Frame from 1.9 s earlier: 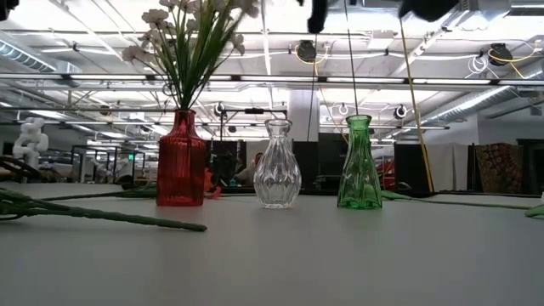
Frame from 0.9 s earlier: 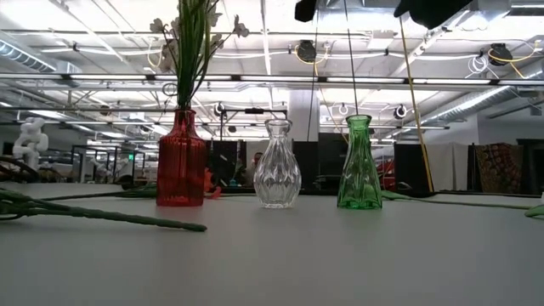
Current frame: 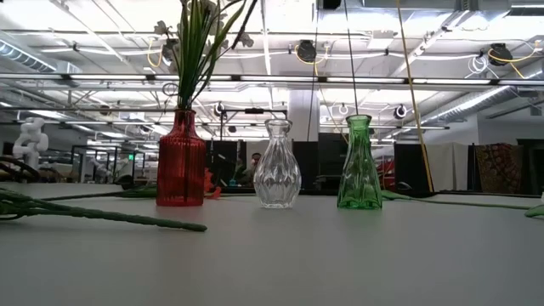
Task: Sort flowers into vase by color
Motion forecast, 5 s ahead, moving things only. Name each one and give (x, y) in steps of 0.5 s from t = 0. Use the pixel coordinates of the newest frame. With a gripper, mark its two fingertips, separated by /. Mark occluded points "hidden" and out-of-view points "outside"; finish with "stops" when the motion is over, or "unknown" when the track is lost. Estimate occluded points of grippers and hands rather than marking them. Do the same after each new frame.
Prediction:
white blossom bunch with grassy leaves: (245, 22) (248, 38) (223, 39) (233, 42) (251, 43) (224, 42) (219, 47) (216, 50) (212, 52) (208, 53) (205, 54)
robot's right gripper: outside outside outside outside outside outside (243, 0)/(243, 0) (239, 12)/(239, 12) (228, 12)/(228, 12) (218, 28)/(218, 29) (211, 27)/(213, 30)

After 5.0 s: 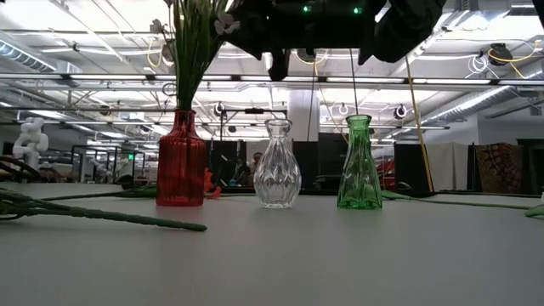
white blossom bunch with grassy leaves: (205, 54) (207, 56) (211, 56) (208, 56) (212, 57) (217, 58) stops
pale blue tulip: (432, 200) (432, 200) (432, 200) (432, 200) (432, 200) (432, 200) (432, 200) (432, 200) (432, 200) (432, 200) (407, 172)
robot's right gripper: (211, 27)/(213, 30) (213, 34)/(224, 55) (233, 15)/(242, 37) (225, 46)/(226, 46) (240, 46)/(250, 67) (362, 61)/(372, 74) (395, 144)/(410, 143) (413, 193)/(427, 188) (418, 202)/(425, 199) (416, 200)/(416, 200) (391, 172)/(391, 172)

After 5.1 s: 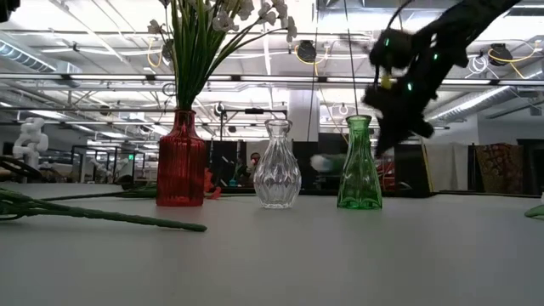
pale blue tulip: (389, 160) (395, 190) (398, 201) (398, 201) (393, 188) (379, 44) hidden hidden (294, 38) (281, 42) (266, 53)
robot's right gripper: (375, 157)/(375, 157) (394, 156)/(394, 156) (392, 192)/(396, 193) (400, 210)/(405, 208) (395, 190)/(395, 190) (363, 37)/(363, 37) outside outside outside outside (245, 1)/(245, 1)

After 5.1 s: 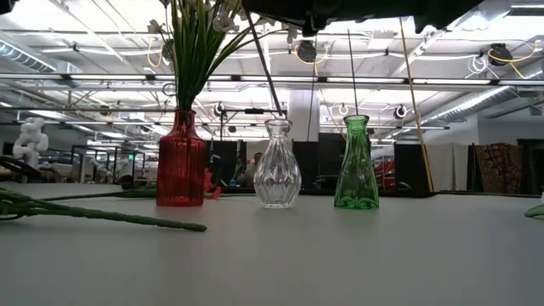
pale blue tulip: (263, 55) (256, 61) (249, 65) (244, 63) (243, 61) (243, 61) (243, 61) (243, 63) (244, 68) (251, 68) (257, 68)
robot's right gripper: (245, 3)/(245, 3) (243, 19)/(243, 19) (238, 44)/(238, 44) (244, 73)/(245, 76) (270, 61)/(273, 71) (273, 35)/(274, 49) (244, 63)/(250, 71) (245, 73)/(246, 74) (250, 88)/(250, 89) (271, 70)/(274, 78) (324, 45)/(329, 52)

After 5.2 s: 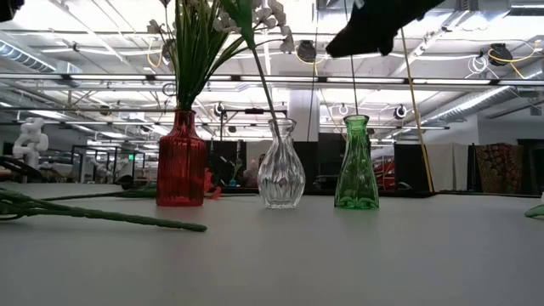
leafy green-stemmed tulip: (191, 194) (191, 194) (191, 194) (191, 194) (191, 194) (191, 194) (191, 194) (191, 193) (190, 186) (189, 182) hidden
robot's left gripper: outside outside (136, 22)/(150, 19) (156, 68)/(166, 66) (155, 141)/(164, 141) (149, 173)/(161, 174) (164, 184)/(177, 183) (171, 193)/(182, 193) (180, 189)/(180, 189) (196, 120)/(196, 120) (201, 31)/(201, 30)
robot's right gripper: (326, 51)/(331, 56) (311, 103)/(315, 106) (312, 104)/(316, 106) (309, 100)/(312, 104) (308, 99)/(311, 104) (307, 98)/(310, 103) (307, 99)/(310, 103) (308, 100)/(311, 104) (308, 100)/(311, 104) (308, 100)/(311, 104) (307, 85)/(310, 89)

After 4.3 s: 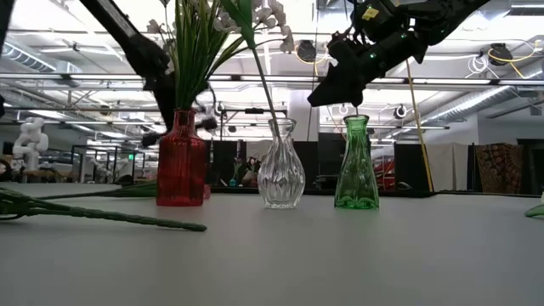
leafy green-stemmed tulip: (189, 182) hidden hidden hidden (289, 11) (291, 11) (290, 17) hidden (334, 10) (310, 35) (298, 55)
robot's left gripper: (191, 155)/(191, 155) (197, 68)/(198, 68) outside outside outside outside outside outside outside outside outside
robot's right gripper: (308, 100)/(311, 104) (308, 99)/(310, 103) (310, 7)/(312, 15) outside outside outside outside outside outside outside (294, 29)/(294, 29)

